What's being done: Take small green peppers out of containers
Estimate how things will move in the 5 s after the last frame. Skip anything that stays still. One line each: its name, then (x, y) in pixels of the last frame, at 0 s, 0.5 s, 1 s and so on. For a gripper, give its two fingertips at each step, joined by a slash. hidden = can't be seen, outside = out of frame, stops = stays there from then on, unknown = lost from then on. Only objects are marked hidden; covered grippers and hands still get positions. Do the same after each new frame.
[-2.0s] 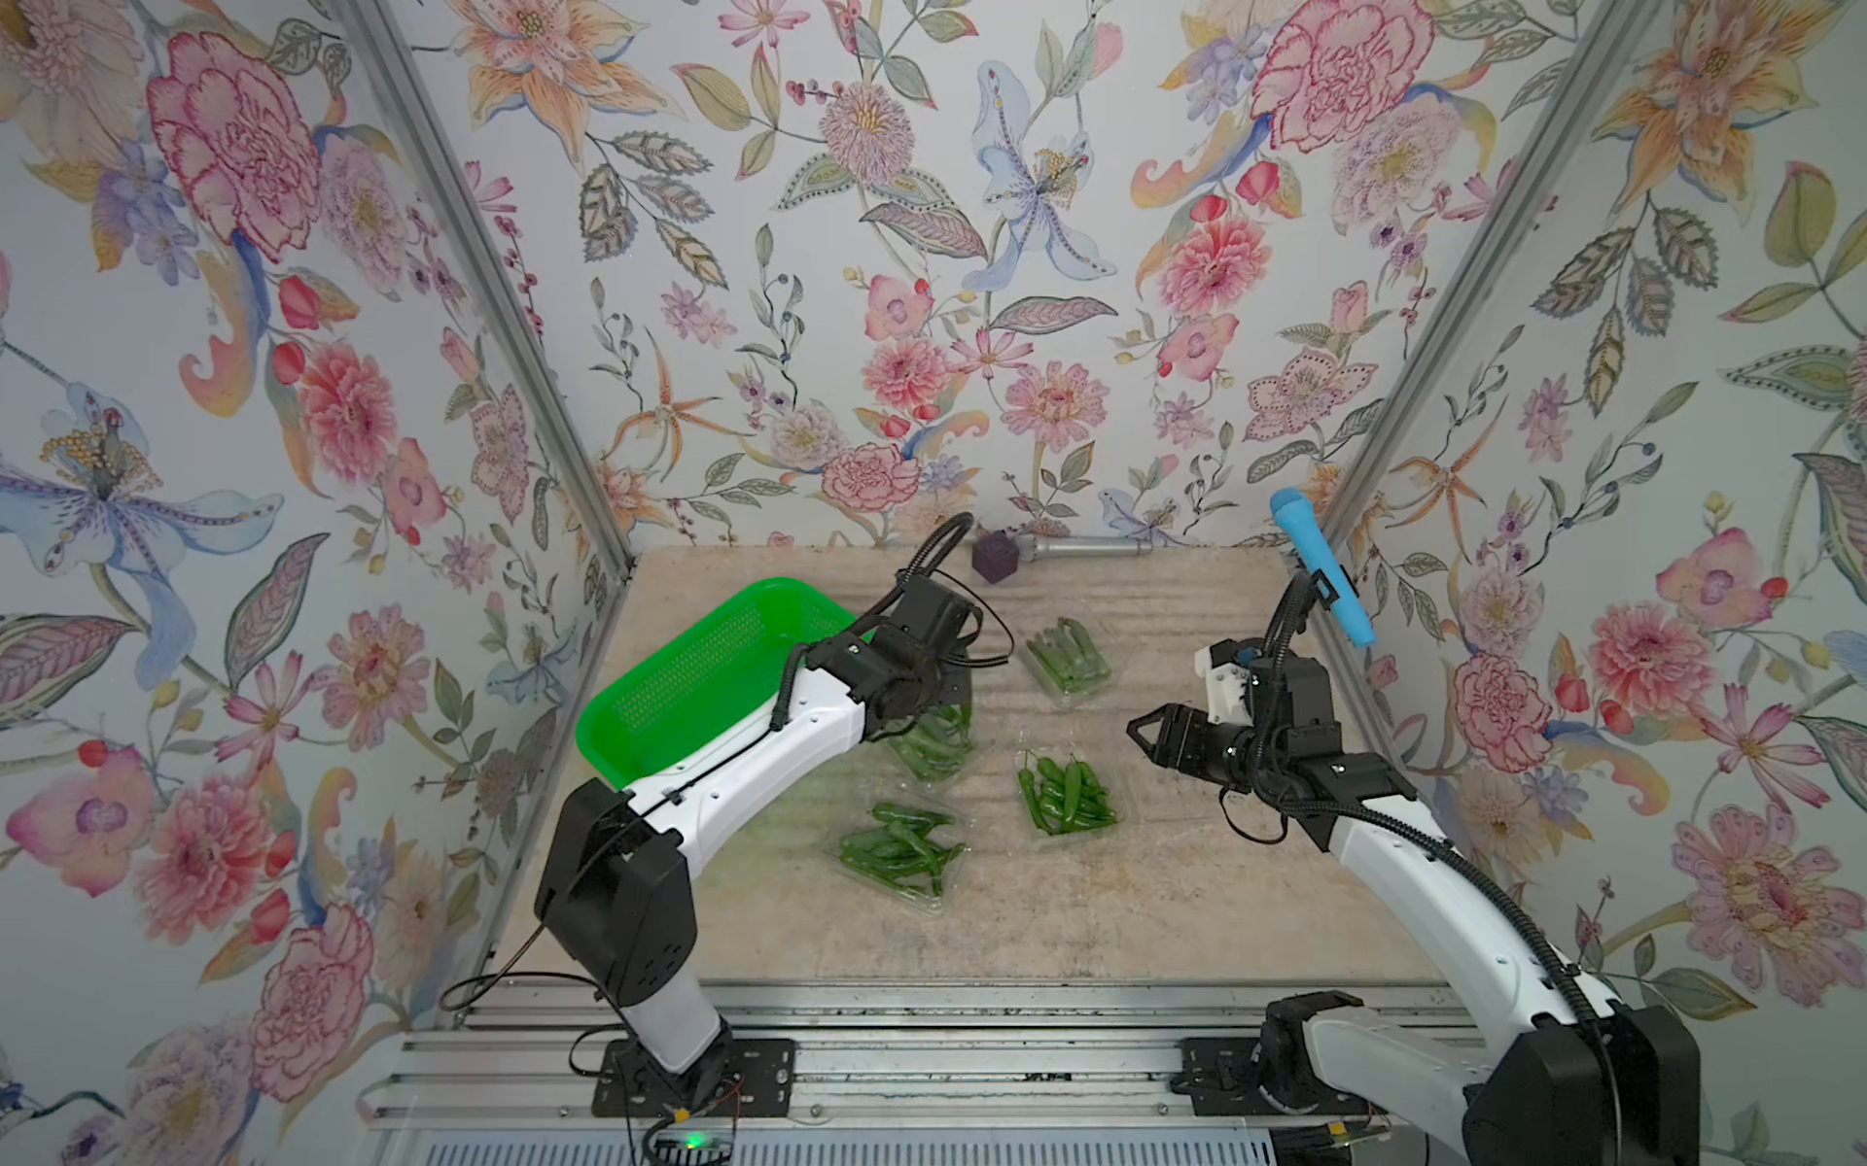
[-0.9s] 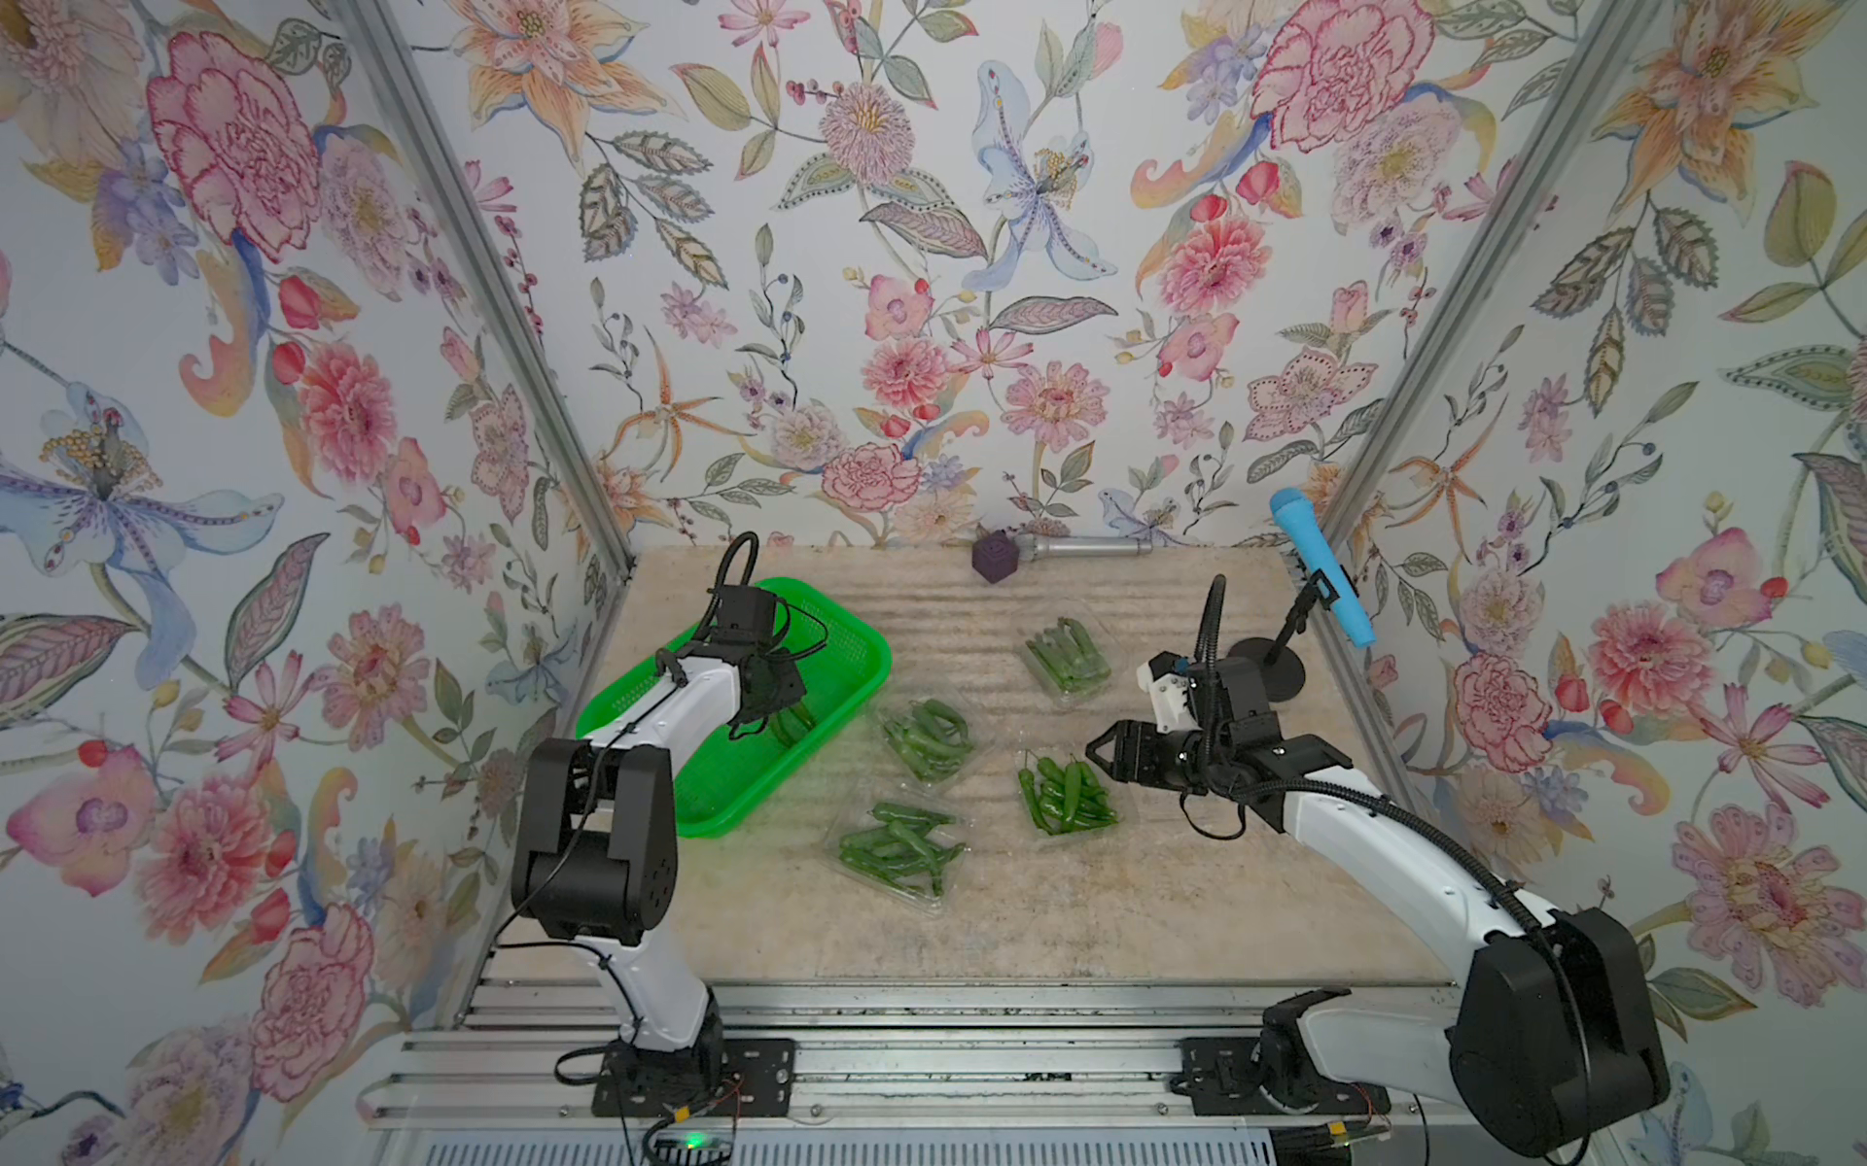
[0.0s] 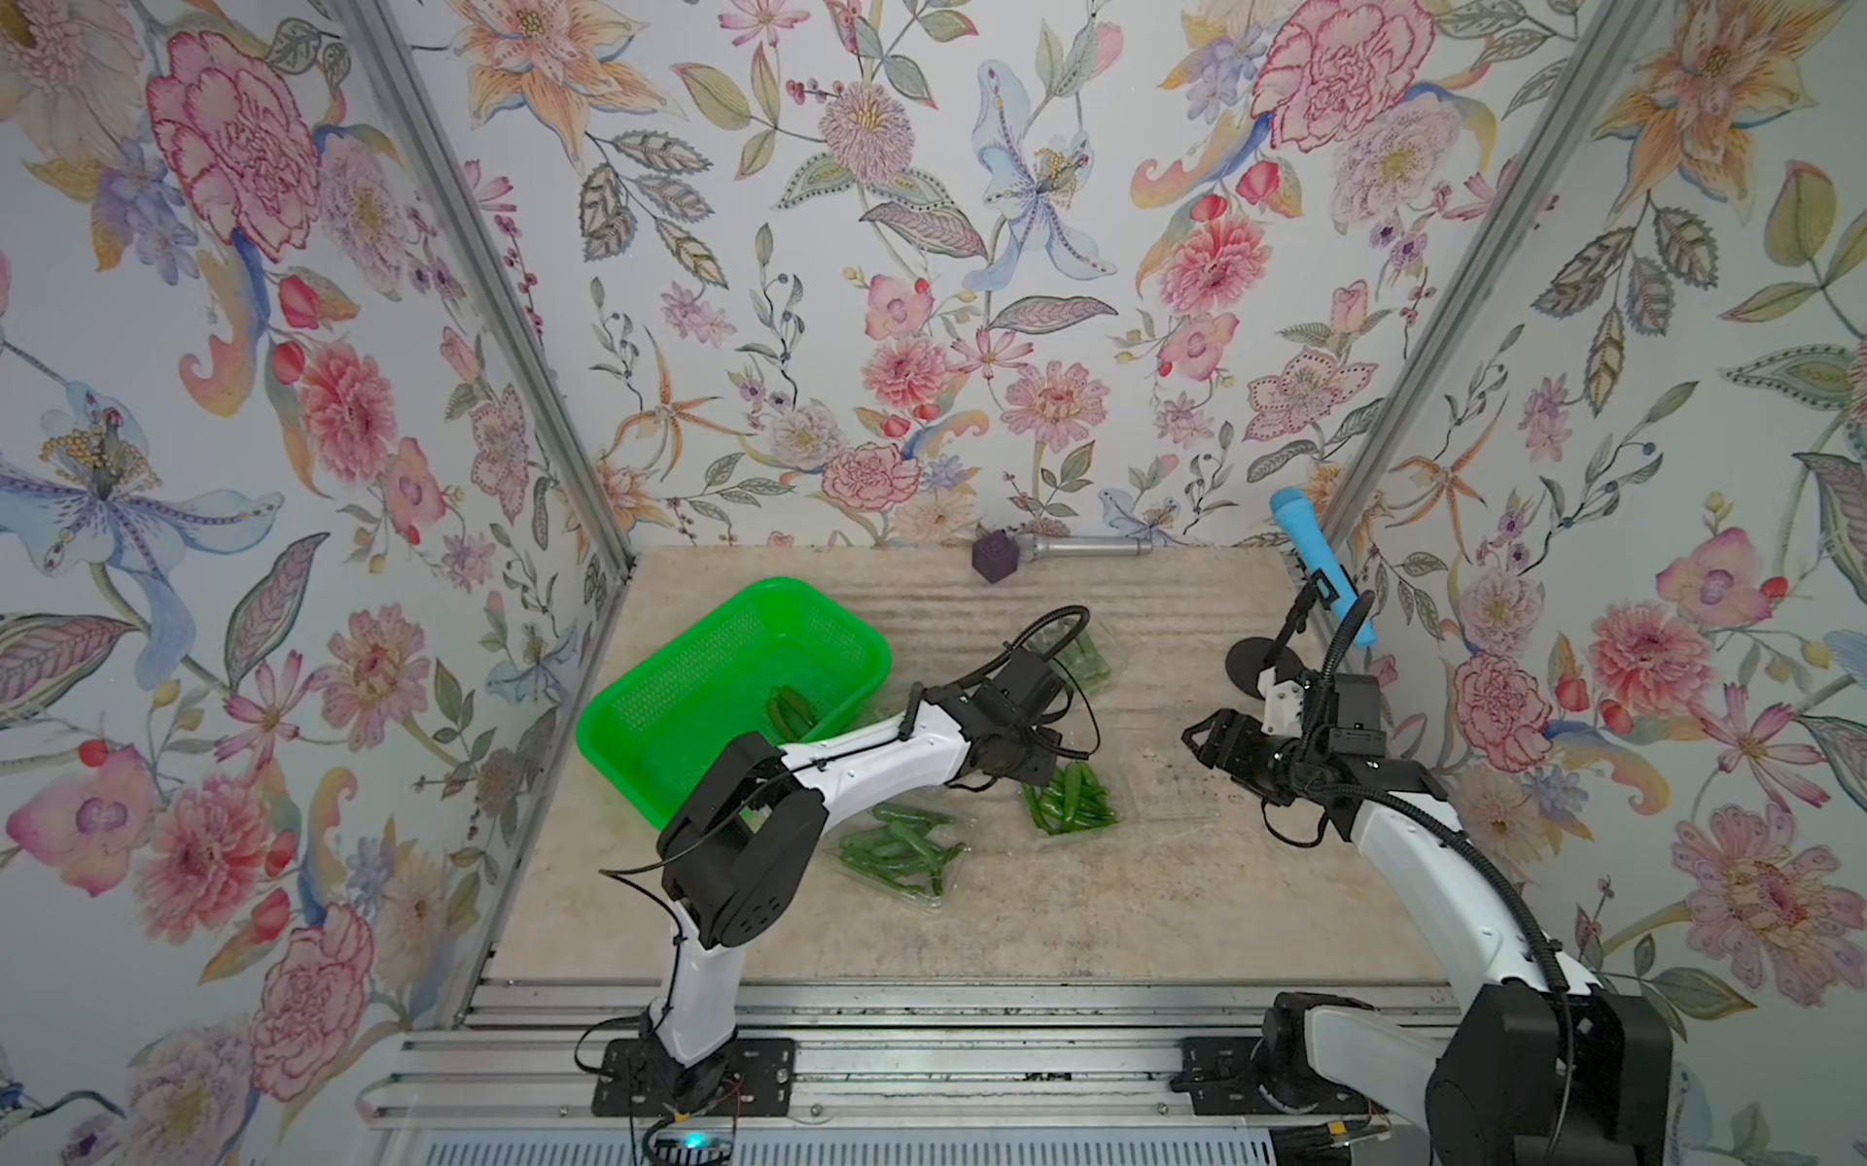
small green pepper: (1074, 790) (1074, 790) (1074, 790) (1081, 787) (1088, 784) (1024, 735) (761, 691) (732, 731) stops
small green pepper: (1050, 784) (1050, 784) (1050, 784) (1052, 790) (1053, 796) (986, 749) hidden (709, 746) stops
robot's left gripper: (1015, 751)/(1052, 761) (1046, 745)/(1084, 756) (1057, 763)/(1093, 774) (1064, 773)/(1084, 780) (1062, 769)/(1075, 773) (996, 704)/(1010, 706) (748, 645)/(761, 639) (729, 717)/(755, 703) (945, 657)/(981, 659) (1016, 735)/(1050, 738) (1052, 743)/(1086, 746)
robot's right gripper: (1185, 735)/(1225, 760) (1165, 765)/(1202, 791) (1162, 767)/(1199, 793) (1163, 767)/(1200, 792) (1154, 749)/(1190, 772) (1102, 706)/(1141, 714) (1050, 714)/(1091, 720) (1034, 716)/(1077, 721) (1155, 720)/(1201, 742) (1183, 752)/(1225, 781) (1182, 753)/(1223, 779)

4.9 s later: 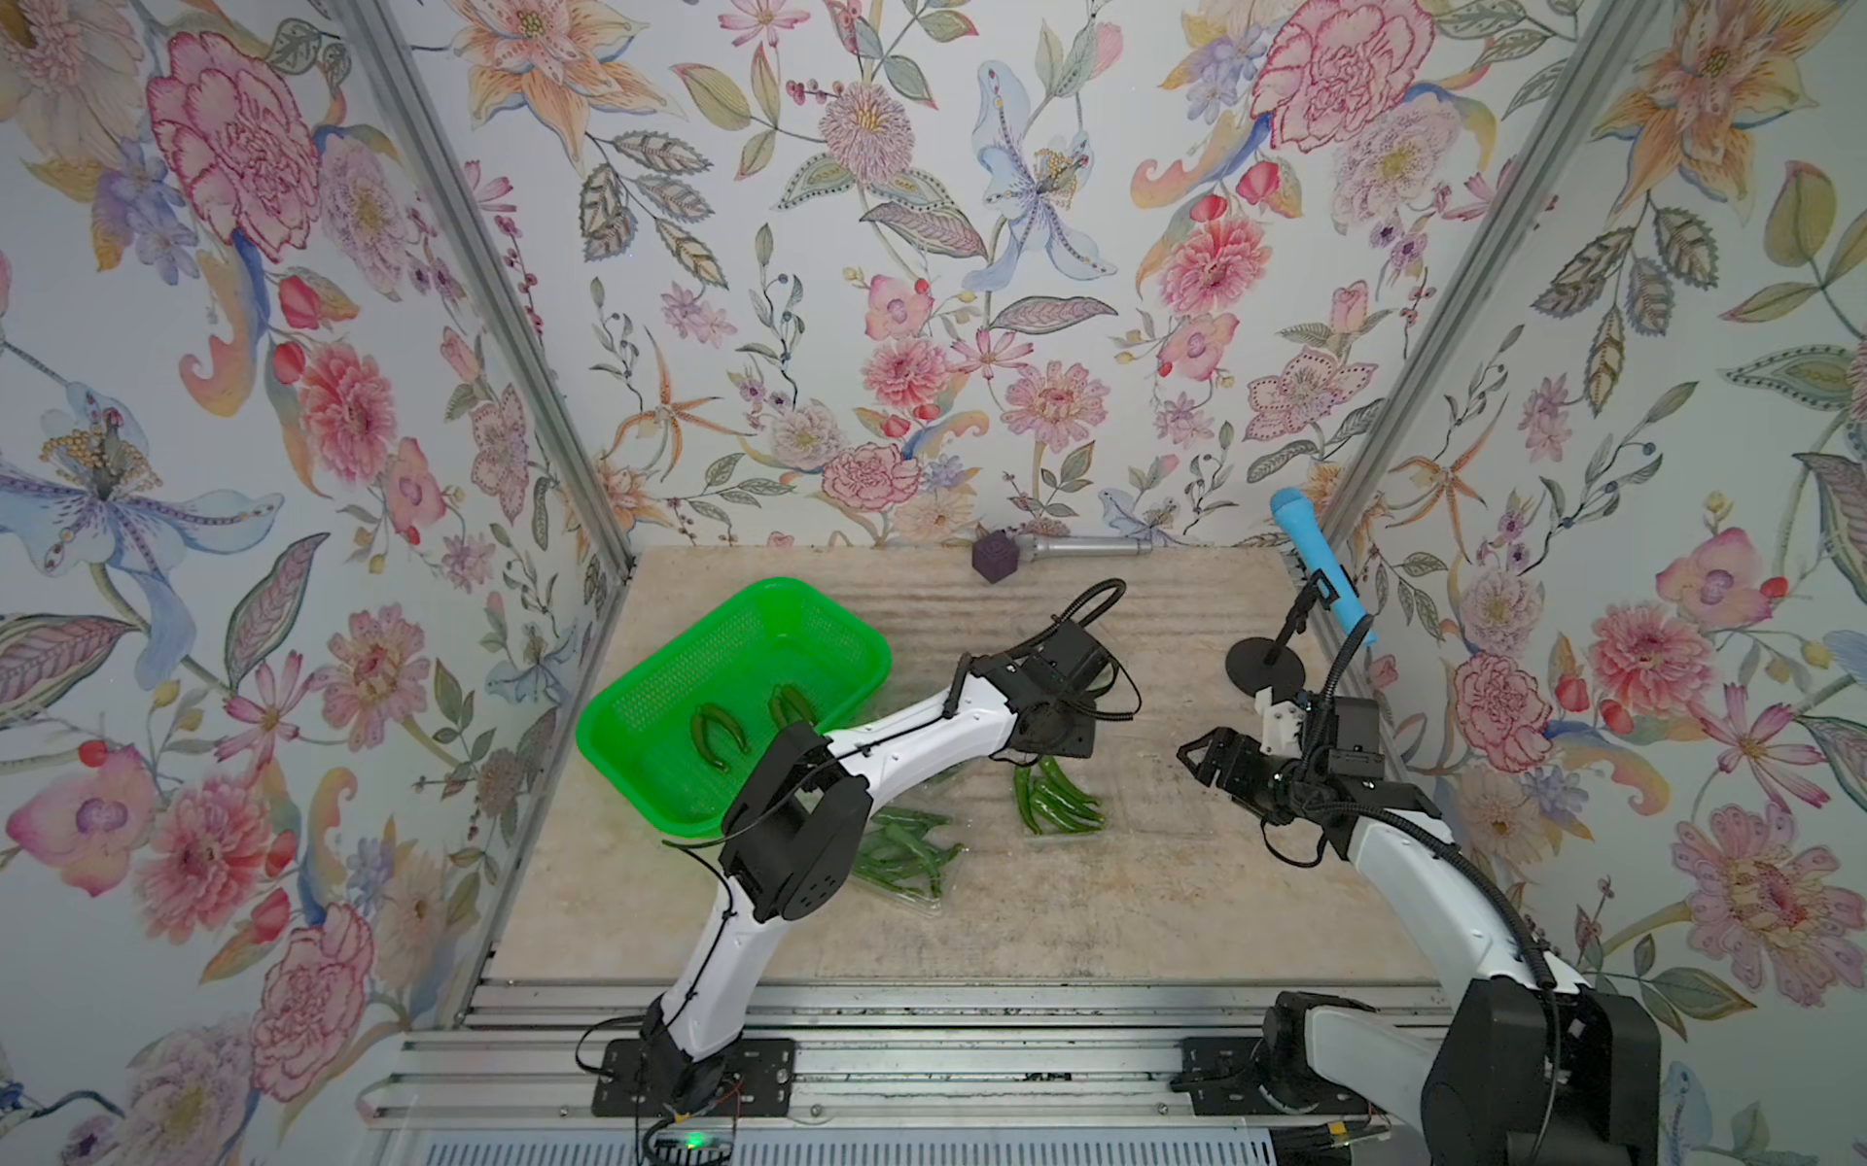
small green pepper: (1059, 810) (1059, 810) (1059, 810) (1059, 810) (1066, 801) (1087, 753) (1026, 721) (803, 712) (773, 709) hidden (776, 700)
small green pepper: (1024, 796) (1024, 796) (1024, 796) (1024, 798) (1026, 792) (1047, 744) (1004, 718) (783, 704) (757, 708) hidden (761, 703)
robot's left gripper: (1051, 735)/(1085, 737) (1048, 753)/(1083, 755) (1041, 766)/(1076, 768) (1046, 769)/(1069, 770) (1061, 761)/(1073, 762) (1084, 715)/(1096, 716) (1028, 677)/(1041, 678) (747, 661)/(760, 656) (715, 722)/(751, 705) (904, 679)/(944, 678) (1043, 764)/(1080, 770)
robot's right gripper: (1180, 753)/(1223, 779) (1179, 758)/(1220, 784) (1175, 758)/(1215, 783) (1174, 758)/(1213, 782) (1172, 752)/(1209, 775) (1165, 724)/(1202, 742) (1089, 694)/(1127, 697) (953, 673)/(995, 668) (889, 704)/(933, 697) (1071, 681)/(1122, 689) (1169, 733)/(1214, 760)

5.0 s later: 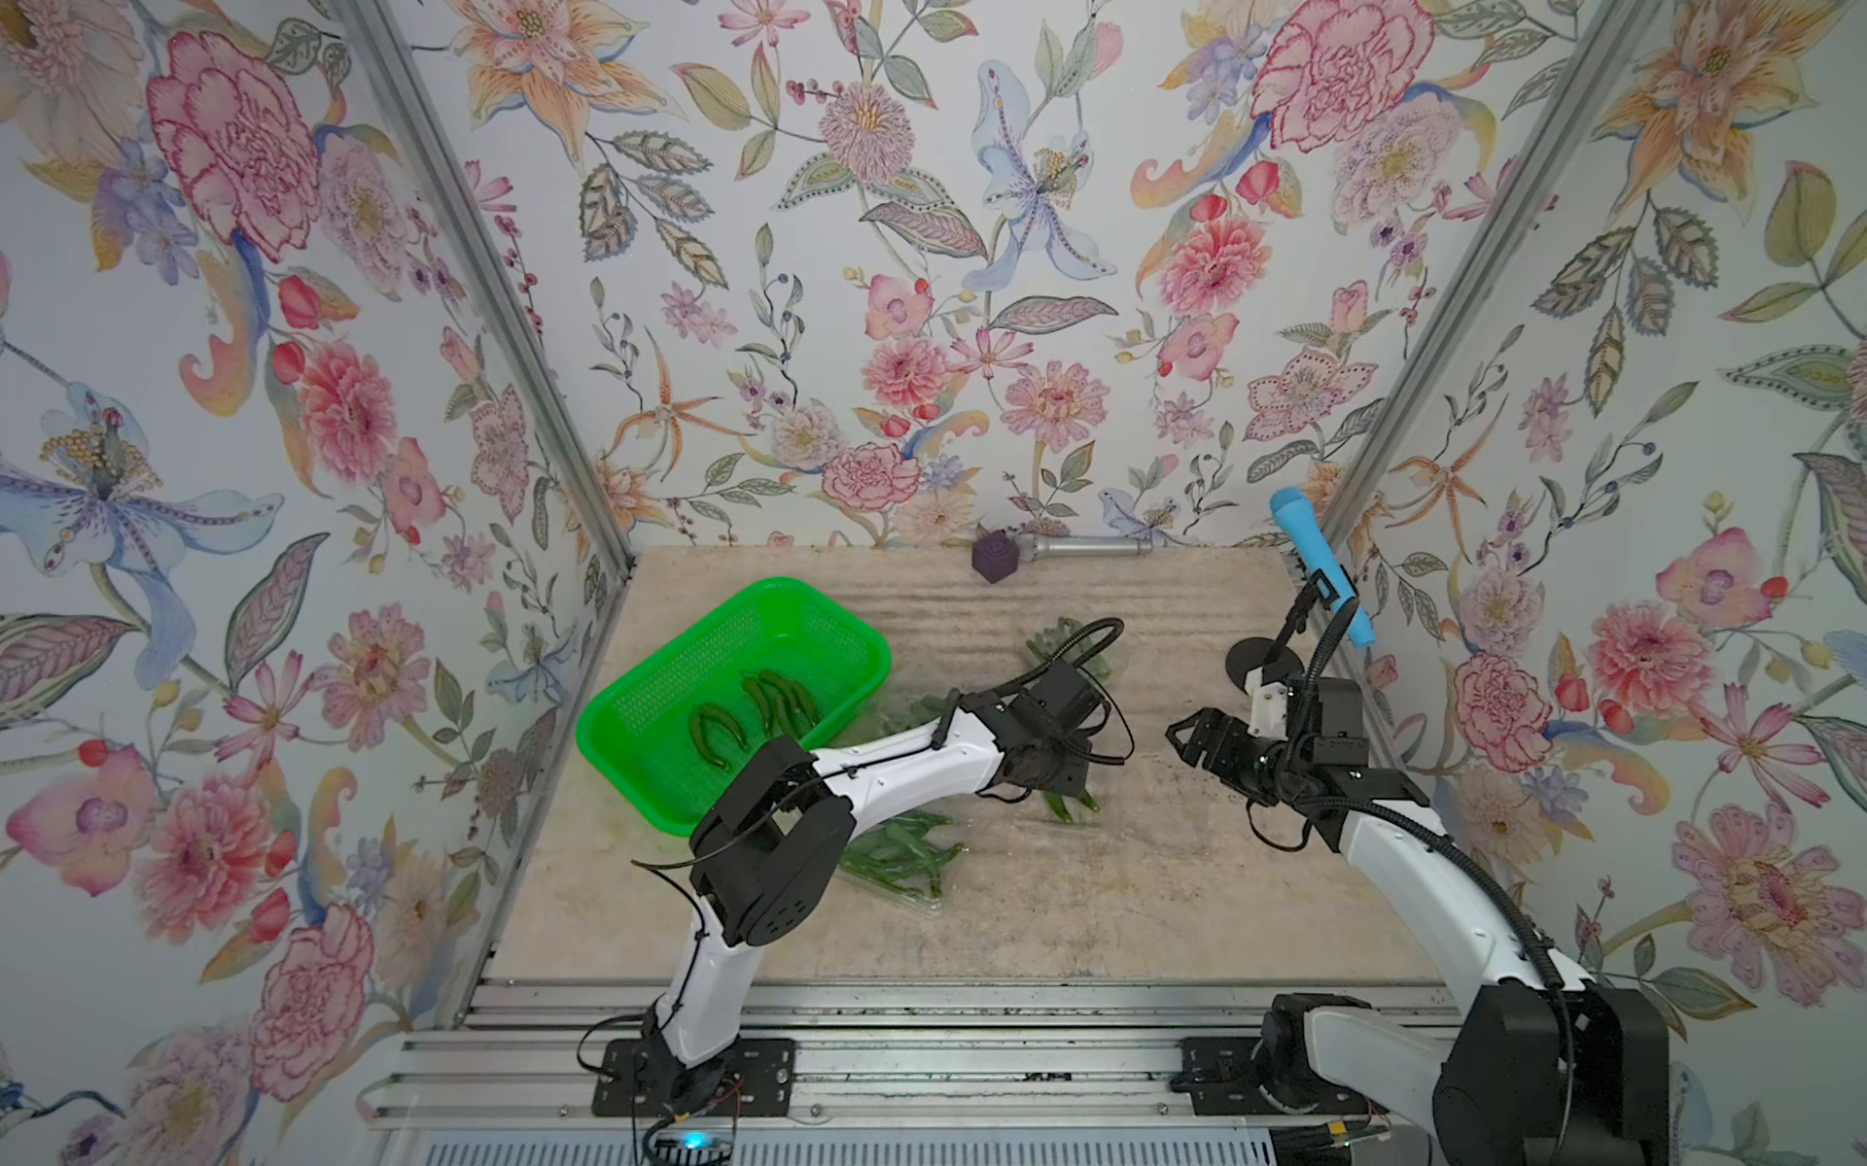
small green pepper: (1050, 790) (1050, 790) (1048, 792) (1044, 793) (1044, 771) (944, 698) (761, 722) (750, 755) hidden hidden hidden
small green pepper: (1071, 781) (1071, 784) (1071, 788) (1069, 792) (1063, 769) (959, 698) (780, 719) (770, 740) hidden hidden hidden
clear plastic clamshell container: (1059, 784) (1059, 784) (1055, 786) (1051, 791) (1050, 793) (1050, 793) (1050, 793) (1054, 793) (1071, 796) (1088, 799) (1114, 801)
robot's left gripper: (1042, 765)/(1080, 771) (1036, 772)/(1073, 779) (1026, 778)/(1060, 783) (1042, 777)/(1056, 779) (1048, 754)/(1061, 756) (915, 666)/(929, 665) (744, 702)/(756, 696) (742, 719)/(773, 703) (827, 704)/(862, 695) (817, 757)/(853, 747) (827, 765)/(862, 756)
robot's right gripper: (1169, 732)/(1214, 759) (1167, 738)/(1211, 765) (1169, 736)/(1212, 763) (1171, 736)/(1214, 763) (1160, 708)/(1200, 732) (1035, 653)/(1075, 662) (933, 668)/(976, 669) (980, 729)/(1027, 731) (1034, 770)/(1080, 779) (1074, 783)/(1124, 793) (1139, 791)/(1196, 801)

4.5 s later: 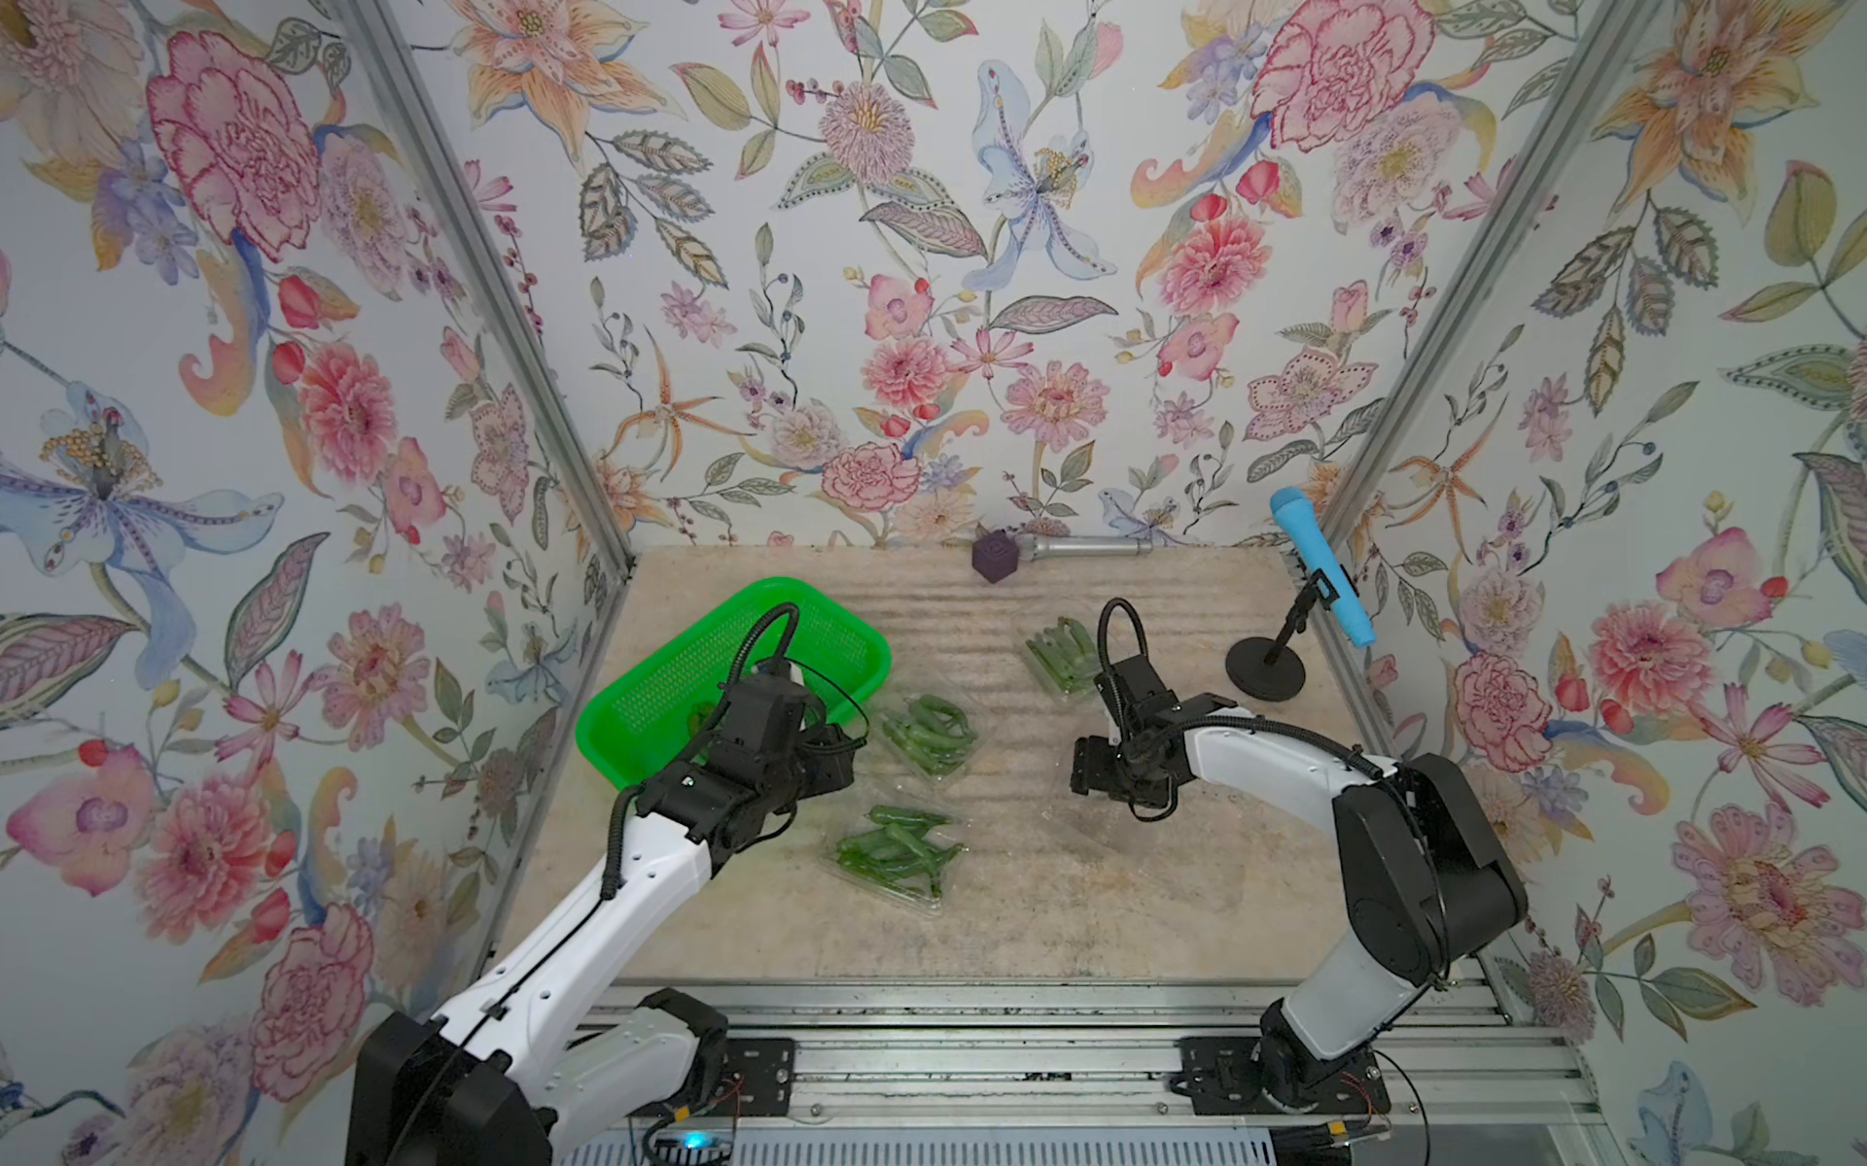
clear plastic clamshell container: (1088, 799) (1114, 801) (1140, 803) (1155, 805) stops
clear plastic container of green peppers: (931, 740) (932, 739) (933, 738) (933, 737) (943, 733) (961, 732) (985, 741) (1009, 750) stops
robot's left gripper: (817, 757)/(853, 747) (827, 765)/(862, 756) (847, 733)/(882, 725) (864, 725)/(898, 718) (880, 730)/(913, 724) (906, 705)/(937, 699) (957, 717)/(988, 713) (962, 721)/(995, 718) (922, 734)/(952, 728) (937, 739)/(964, 733) (939, 741)/(965, 735)
robot's right gripper: (1074, 783)/(1123, 793) (1139, 791)/(1196, 801) (1124, 741)/(1187, 748) (1012, 676)/(1064, 677) (972, 679)/(1018, 675) (968, 698)/(1013, 694) (1004, 735)/(1051, 732) (1030, 744)/(1079, 746) (1023, 732)/(1075, 735) (1005, 732)/(1056, 735) (1005, 730)/(1055, 734)

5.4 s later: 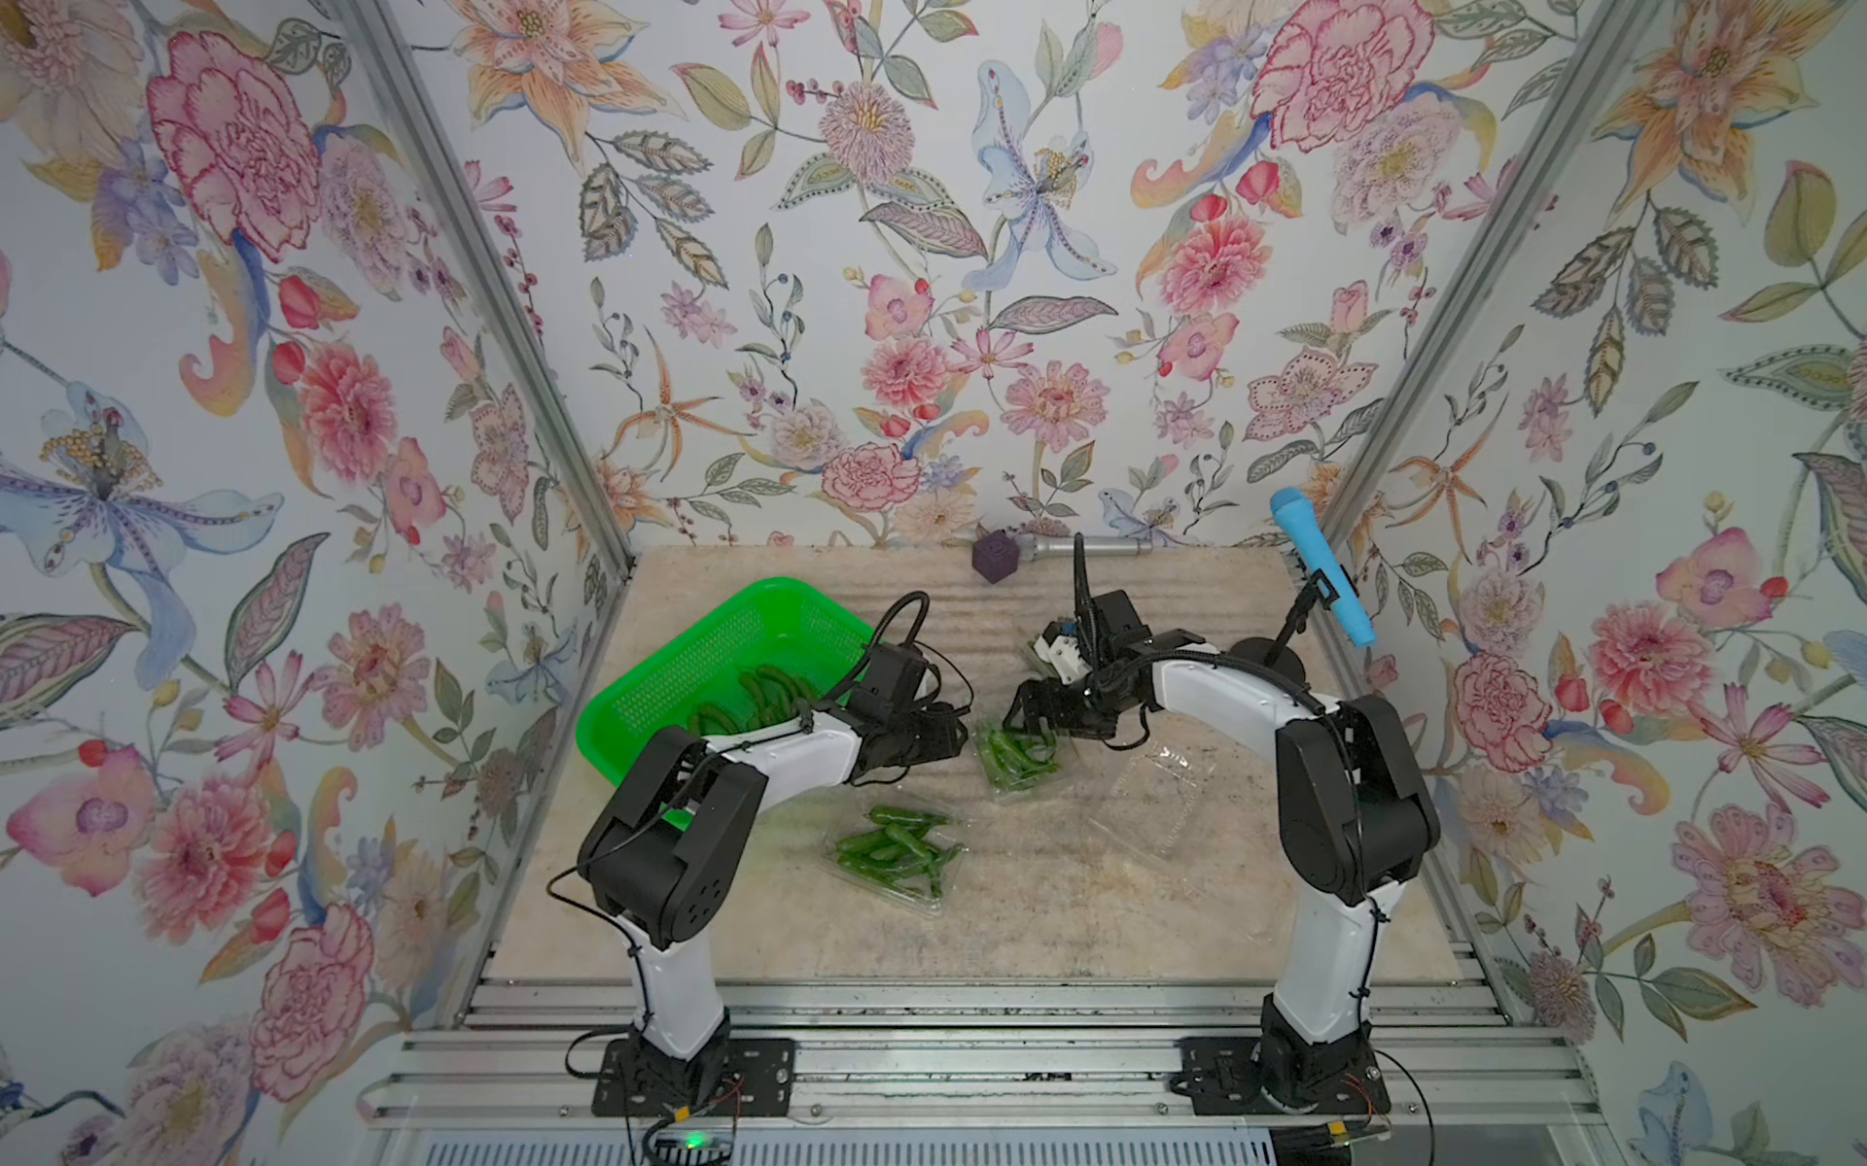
robot's right gripper: (1004, 727)/(1054, 731) (1004, 730)/(1053, 733) (1001, 731)/(1050, 734) (998, 732)/(1046, 736) (1006, 721)/(1057, 722) (1008, 715)/(1065, 703) (952, 768)/(1009, 742) (939, 779)/(998, 745) (946, 786)/(1001, 752) (955, 780)/(994, 757) (974, 770)/(980, 767)

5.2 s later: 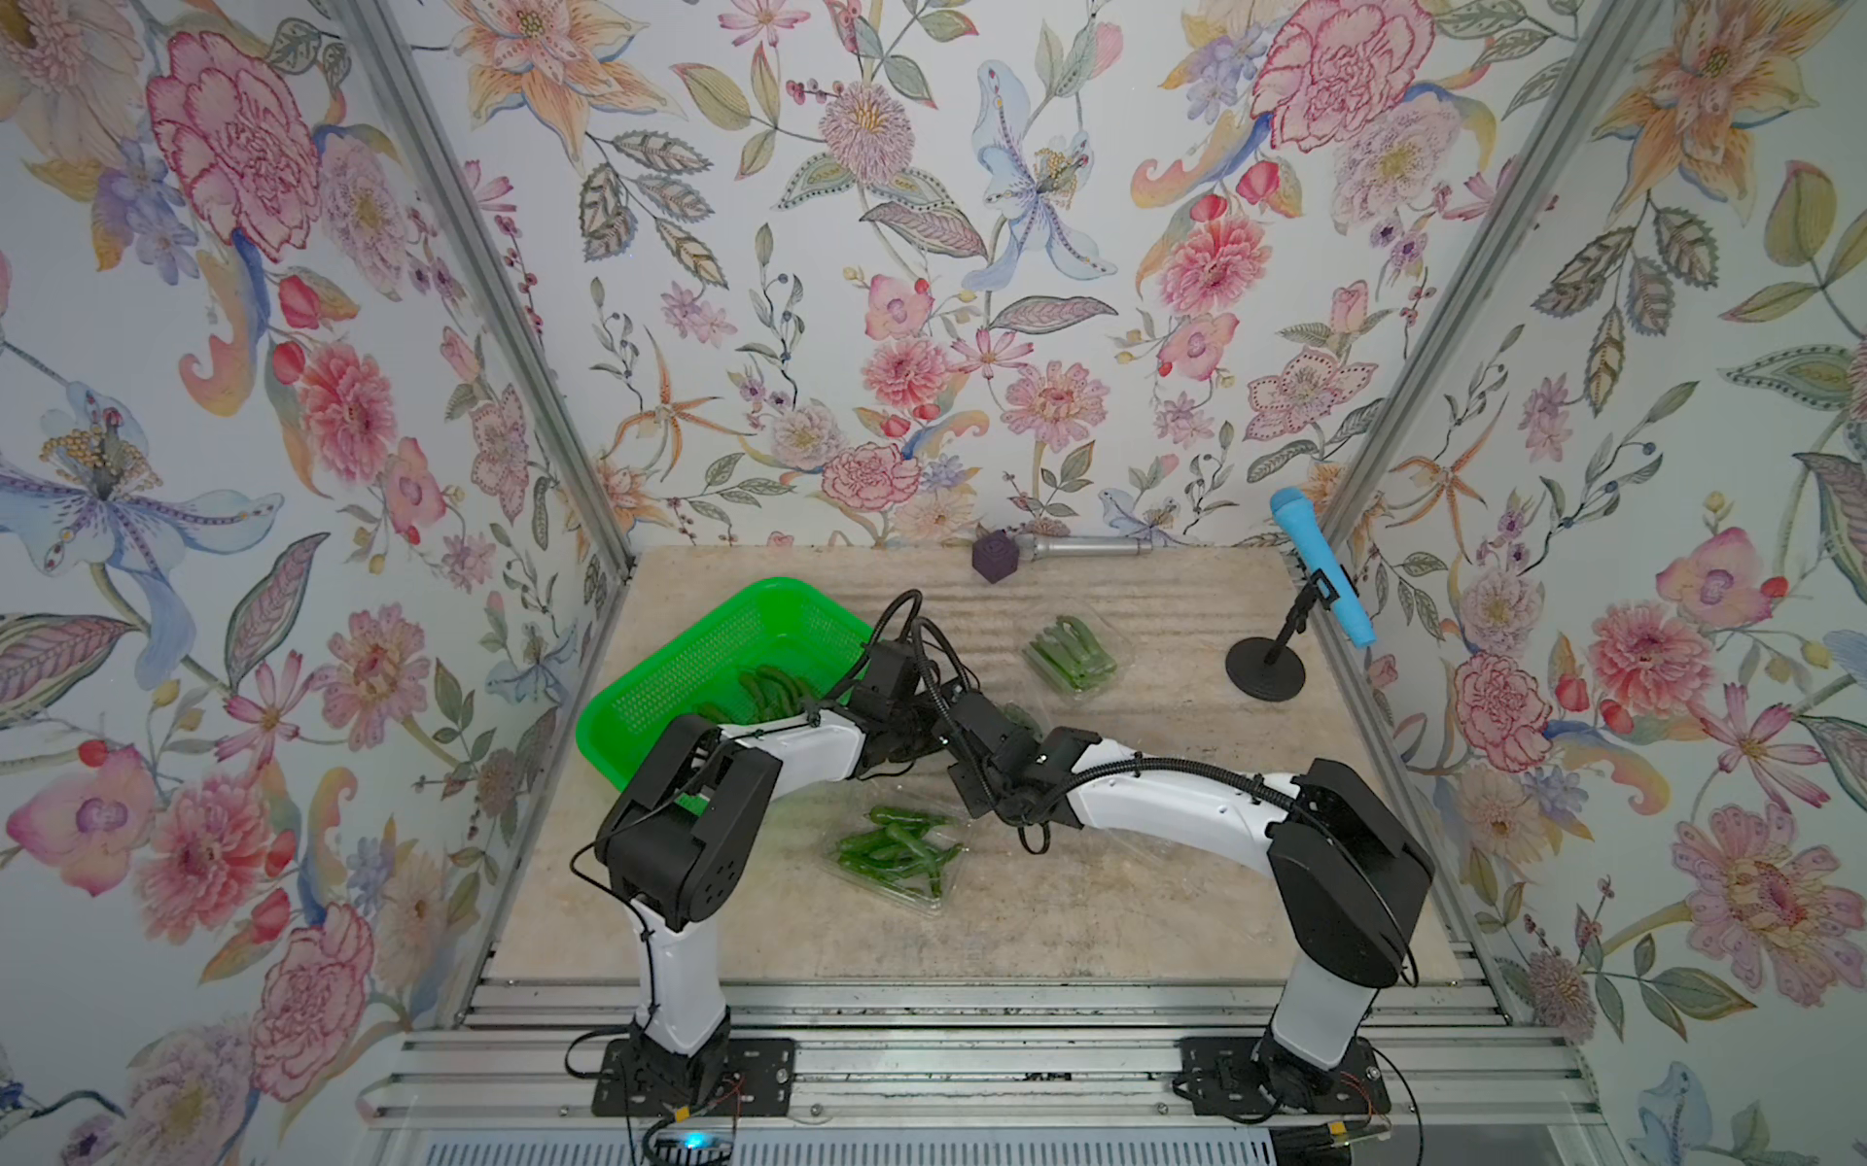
robot's right gripper: (983, 760)/(984, 759) (1010, 721)/(1011, 721) (1006, 720)/(1017, 716) (966, 777)/(1004, 753) (945, 794)/(983, 766) (953, 786)/(989, 762) (950, 787)/(988, 762) (961, 784)/(986, 769) (976, 773)/(982, 769) (991, 754)/(992, 753) (999, 728)/(1000, 727)

